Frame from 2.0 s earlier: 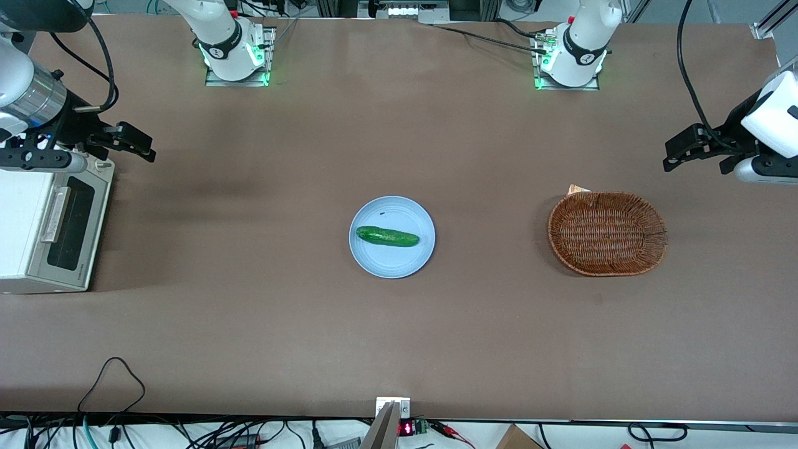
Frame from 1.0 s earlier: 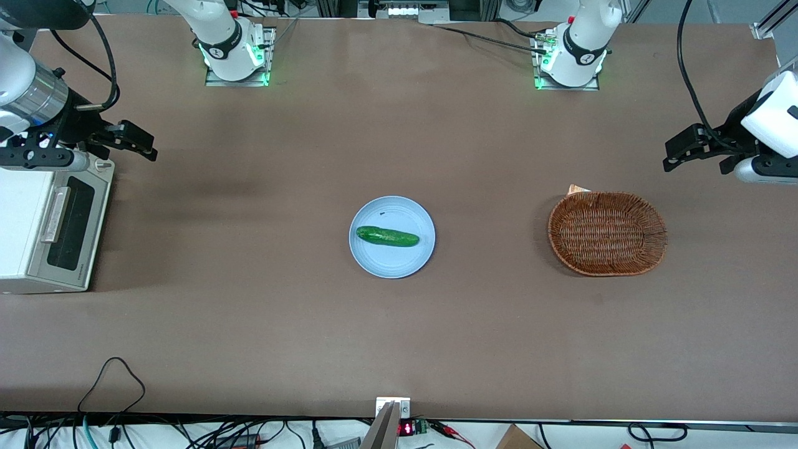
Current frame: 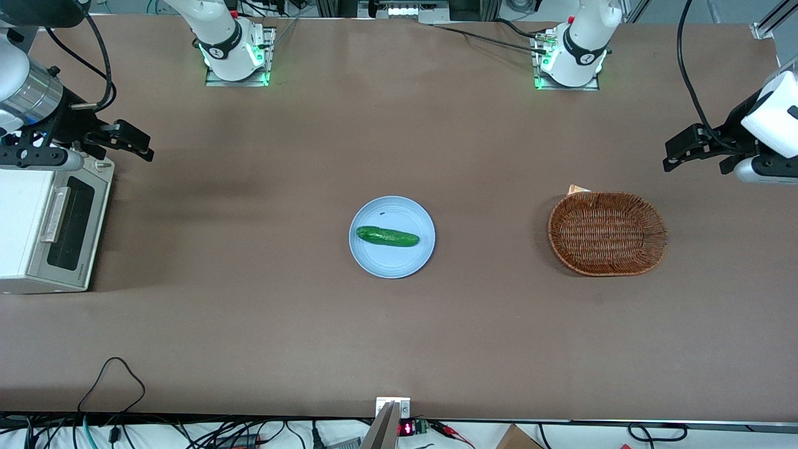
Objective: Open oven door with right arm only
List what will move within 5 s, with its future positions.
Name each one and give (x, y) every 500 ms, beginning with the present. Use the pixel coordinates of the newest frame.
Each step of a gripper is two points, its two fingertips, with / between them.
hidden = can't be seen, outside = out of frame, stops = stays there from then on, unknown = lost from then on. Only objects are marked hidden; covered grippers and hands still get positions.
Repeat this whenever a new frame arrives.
gripper: (106, 156)/(149, 157) (108, 156)/(151, 158) (131, 160)/(143, 161) (138, 157)/(139, 157) (117, 147)/(117, 147) (74, 176)/(75, 176) (50, 205)/(50, 205) (47, 215)/(47, 215) (49, 214)/(49, 214) (53, 213)/(53, 213) (58, 214)/(59, 214)

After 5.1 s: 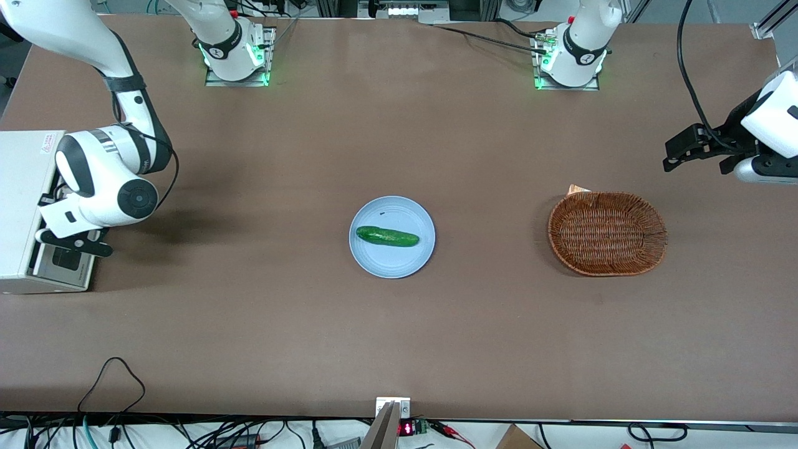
oven door: (74, 227) (88, 229) (102, 230) (115, 232) (123, 234) stops
gripper: (62, 214)/(62, 214) (101, 219)/(102, 219) (132, 226)/(132, 226) (150, 231)/(150, 231) (161, 236)/(161, 236) (168, 237)/(169, 237) (168, 232)/(183, 235) (155, 206)/(193, 216) (121, 178)/(158, 193) (103, 163)/(143, 171) (103, 180)/(146, 178)

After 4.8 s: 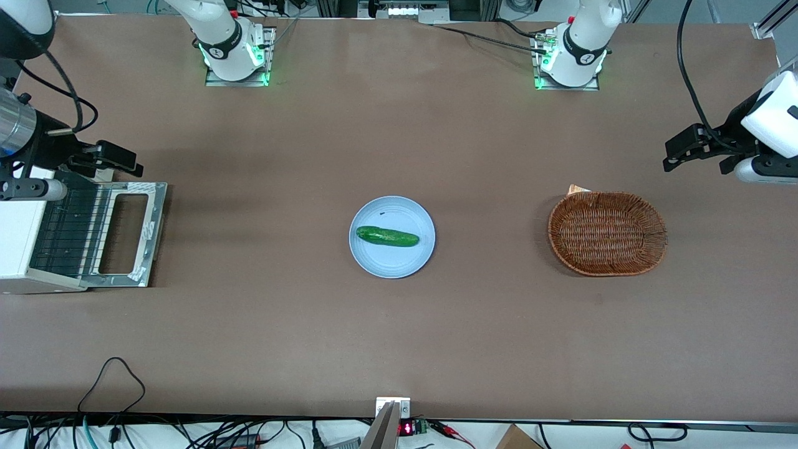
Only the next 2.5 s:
gripper: (97, 174)/(140, 173) (111, 174)/(154, 172) (112, 163)/(157, 160) stops

